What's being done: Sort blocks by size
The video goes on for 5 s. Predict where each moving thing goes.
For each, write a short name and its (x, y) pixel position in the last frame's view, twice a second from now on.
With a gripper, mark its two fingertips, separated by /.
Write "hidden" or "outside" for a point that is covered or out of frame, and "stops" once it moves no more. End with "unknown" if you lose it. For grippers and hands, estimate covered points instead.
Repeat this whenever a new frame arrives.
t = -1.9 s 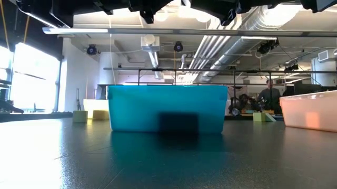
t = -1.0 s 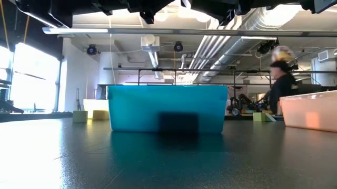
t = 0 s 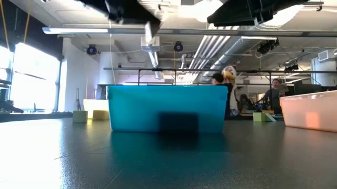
flat natural wooden block: (152, 29) (116, 81) hidden hidden hidden hidden hidden hidden hidden hidden hidden
left gripper: (160, 23)/(156, 25) (125, 80)/(119, 79) (119, 102)/(110, 102) (127, 75)/(122, 79) (128, 53)/(126, 60) (110, 30)/(111, 37) (65, 3)/(63, 8) outside outside outside outside
right gripper: (207, 19)/(214, 24) (208, 25)/(211, 28) (208, 26)/(211, 28) (207, 32)/(213, 38) (206, 37)/(214, 44) stops

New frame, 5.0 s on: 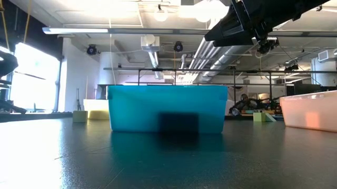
green cube block: hidden hidden hidden hidden (121, 11) (126, 11) (125, 19) (127, 20) (132, 25) (209, 74) (290, 38)
blue plastic bin: (167, 109) (167, 109) (167, 109) (167, 109) (167, 109) (167, 109) (167, 109) (167, 109) (167, 109) (191, 109) (204, 109)
left gripper: outside outside outside outside (122, 9)/(117, 20) (127, 6)/(124, 23) (126, 16)/(123, 32) (128, 17)/(125, 34) (128, 17)/(126, 35) (115, 26)/(122, 38) (117, 29)/(122, 40)
right gripper: (204, 37)/(213, 44) (204, 37)/(213, 44) (204, 37)/(213, 44) (198, 33)/(205, 38) (165, 11)/(168, 6) (145, 13)/(152, 0) (136, 18)/(146, 0) (129, 26)/(136, 2) (129, 37)/(134, 8) (211, 84)/(210, 61) (291, 46)/(292, 24)

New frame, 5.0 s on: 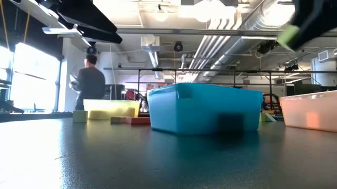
blue plastic bin: (204, 109) (204, 109) (204, 109) (204, 109) (204, 109) (198, 99) (190, 108) stops
right gripper: (291, 46)/(292, 24) (317, 69)/(317, 51) (336, 79)/(336, 66) (252, 49)/(239, 53) (214, 108)/(210, 88) (171, 80)/(178, 77) (162, 94)/(170, 90) (155, 79)/(152, 74) (177, 12)/(173, 3) outside outside

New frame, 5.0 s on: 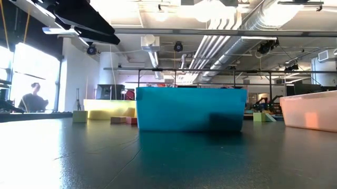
red block: hidden hidden hidden hidden hidden (191, 7) (180, 7) (163, 5) (145, 4) (133, 26) (125, 62)
left gripper: (115, 31)/(120, 41) (113, 37)/(118, 47) (112, 38)/(118, 48) (113, 36)/(118, 46) (138, 23)/(140, 29) (168, 7)/(166, 8) (172, 1)/(167, 0) (158, 0)/(153, 0) (144, 0)/(138, 0) (135, 23)/(128, 22) (129, 61)/(122, 59)
right gripper: outside outside outside outside outside (185, 0)/(193, 13) (185, 5)/(193, 18) (184, 14)/(193, 27) (183, 22)/(194, 36) (182, 27)/(193, 41) (180, 28)/(191, 42)

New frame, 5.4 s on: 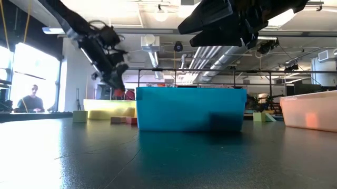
left gripper: (124, 91)/(117, 89) (123, 98)/(117, 95) (123, 61)/(119, 67) (111, 64)/(108, 68) (99, 66)/(97, 69) (91, 72)/(89, 75) (88, 85)/(86, 87) (83, 94)/(87, 95) (79, 101)/(92, 99) (86, 109)/(96, 106) (98, 106)/(104, 103)

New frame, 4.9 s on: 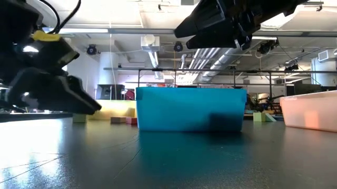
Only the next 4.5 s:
green cube block: (80, 117) (80, 117) (79, 117) (80, 103) (88, 70) (97, 36) (125, 31) (167, 46) (209, 60) hidden
left gripper: (94, 112)/(101, 108) (100, 98)/(104, 96) (88, 111)/(91, 109) (84, 105)/(87, 105) (91, 66)/(92, 75) (98, 28)/(98, 45) (104, 13)/(106, 34) (109, 15)/(115, 35) (114, 17)/(124, 37) (114, 19)/(124, 38)
right gripper: (174, 33)/(186, 45) (174, 32)/(186, 45) (174, 31)/(186, 44) (165, 27)/(177, 38) (144, 18)/(155, 22) (124, 8)/(133, 6) (137, 19)/(144, 11) (173, 44)/(178, 29) (210, 68)/(212, 47) outside

